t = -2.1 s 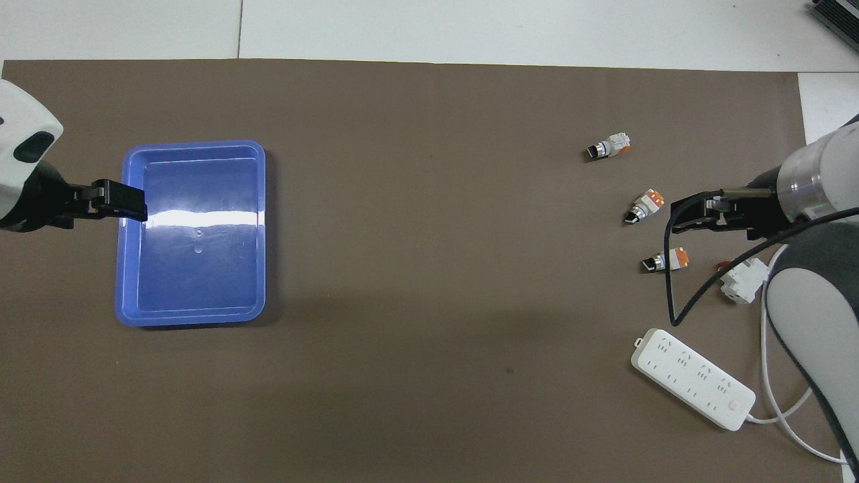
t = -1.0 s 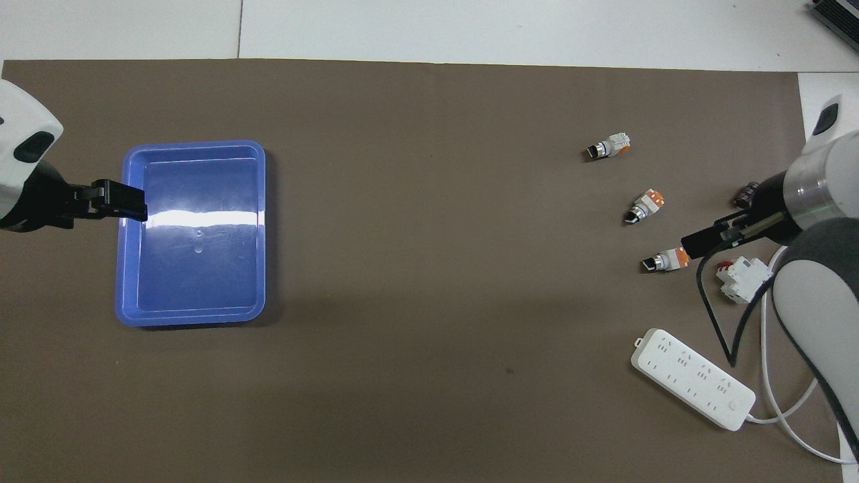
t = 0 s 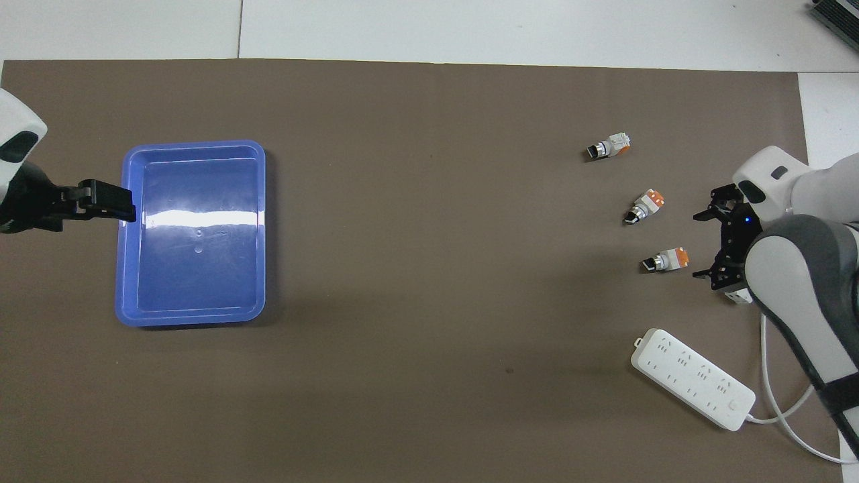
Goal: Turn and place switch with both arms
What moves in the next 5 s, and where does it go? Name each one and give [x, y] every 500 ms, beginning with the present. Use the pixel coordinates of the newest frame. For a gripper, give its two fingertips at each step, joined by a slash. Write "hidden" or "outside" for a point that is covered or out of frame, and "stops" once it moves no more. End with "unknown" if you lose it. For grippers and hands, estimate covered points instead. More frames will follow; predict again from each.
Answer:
white and orange rotary switch: [666, 260] [666, 260] [666, 260] [666, 260] [666, 261] [665, 263] [645, 254] [590, 242] [517, 234] [459, 230] [425, 227]
robot's left gripper: [128, 213]/[58, 222] [125, 214]/[56, 224] [122, 214]/[52, 224] [121, 214]/[52, 225] [123, 214]/[55, 225] [151, 214]/[94, 229] [204, 204]/[157, 222] [246, 205]/[204, 223] [293, 212]/[253, 227] [348, 227]/[325, 241] [393, 232]/[380, 244]
robot's right gripper: [699, 221]/[698, 273] [683, 230]/[693, 278] [679, 235]/[693, 280] [669, 247]/[682, 288] [667, 248]/[677, 282] [666, 253]/[672, 273] [648, 248]/[654, 268] [600, 225]/[605, 247] [523, 223]/[527, 247] [463, 217]/[464, 243] [425, 213]/[423, 240]

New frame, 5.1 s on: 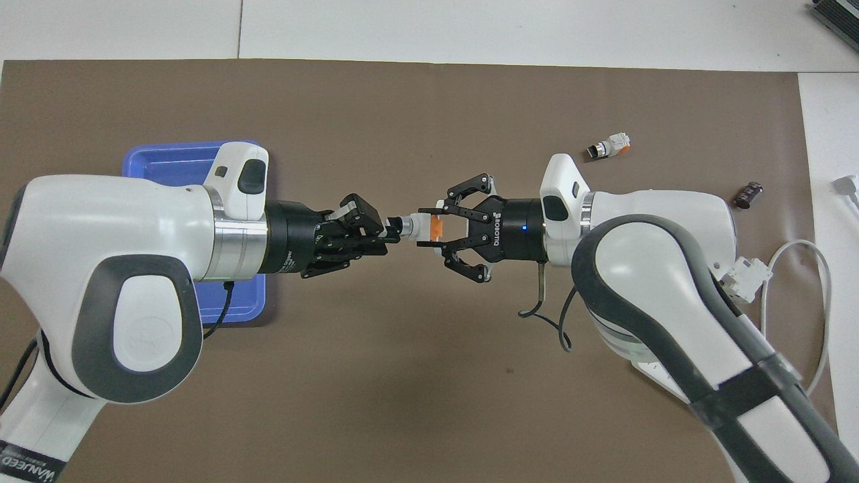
robot's left gripper: [394, 232]/[383, 244] [386, 221]/[375, 234] [388, 216]/[378, 230] [389, 209]/[379, 222] [394, 209]/[385, 222] [400, 214]/[393, 223] [398, 216]/[395, 220] [401, 217]/[398, 222] stops
robot's right gripper: [422, 213]/[420, 241] [423, 212]/[422, 240] [427, 213]/[425, 242] [427, 214]/[425, 242] [427, 213]/[426, 242] [428, 213]/[427, 242] [429, 213]/[428, 242] [432, 215]/[430, 243] [433, 215]/[431, 243] [435, 213]/[433, 241] [439, 209]/[436, 237]

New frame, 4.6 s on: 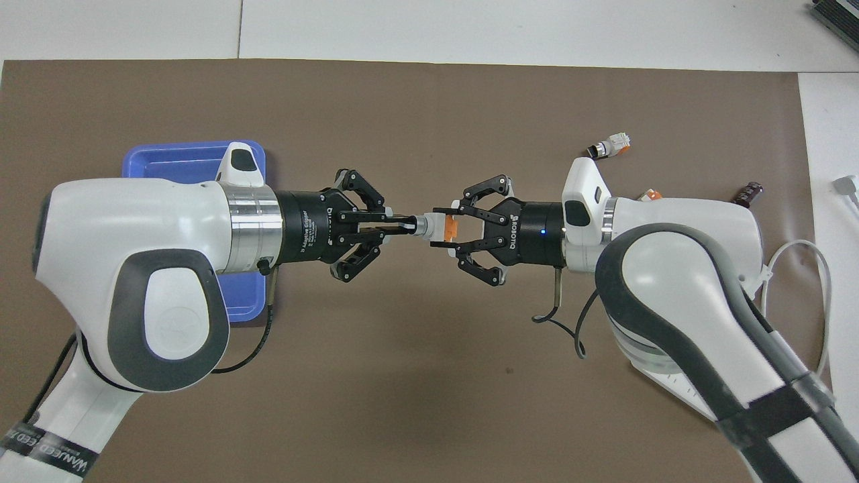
white and orange rotary switch: [432, 227] [435, 222] [434, 221] [434, 221] [424, 215] [400, 206] [378, 214] [336, 235] [266, 247] [210, 260] [178, 271]
robot's left gripper: [402, 217]/[401, 225] [403, 213]/[405, 220] [401, 216]/[404, 222] [401, 217]/[404, 222] [399, 217]/[403, 222] [368, 197]/[372, 202] [355, 206]/[358, 213] [321, 225]/[319, 231] [249, 232]/[245, 236] [197, 247]/[191, 249] [156, 266]/[150, 267]
robot's right gripper: [436, 213]/[434, 241] [439, 208]/[437, 236] [438, 208]/[435, 236] [438, 209]/[435, 236] [437, 209]/[434, 237] [445, 199]/[439, 263] [467, 195]/[463, 257] [535, 152]/[531, 219] [592, 140]/[569, 207] [628, 133]/[585, 191] [672, 133]/[609, 164]

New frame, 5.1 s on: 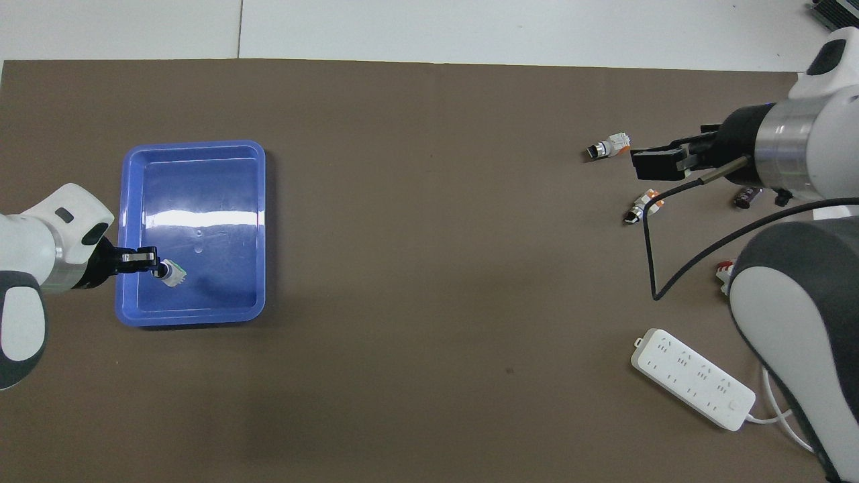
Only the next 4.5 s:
robot's left gripper: [154, 263]/[144, 264] [135, 246]/[98, 249] [97, 236]/[49, 237] [108, 227]/[34, 227] [111, 218]/[37, 217] [120, 218]/[48, 217] stops
robot's right gripper: [702, 133]/[636, 155] [758, 184]/[688, 187] [768, 231]/[695, 223] [784, 232]/[711, 220] [773, 232]/[702, 221] [773, 230]/[702, 223] [772, 231]/[701, 225] [777, 231]/[705, 226] [779, 231]/[707, 226] unknown

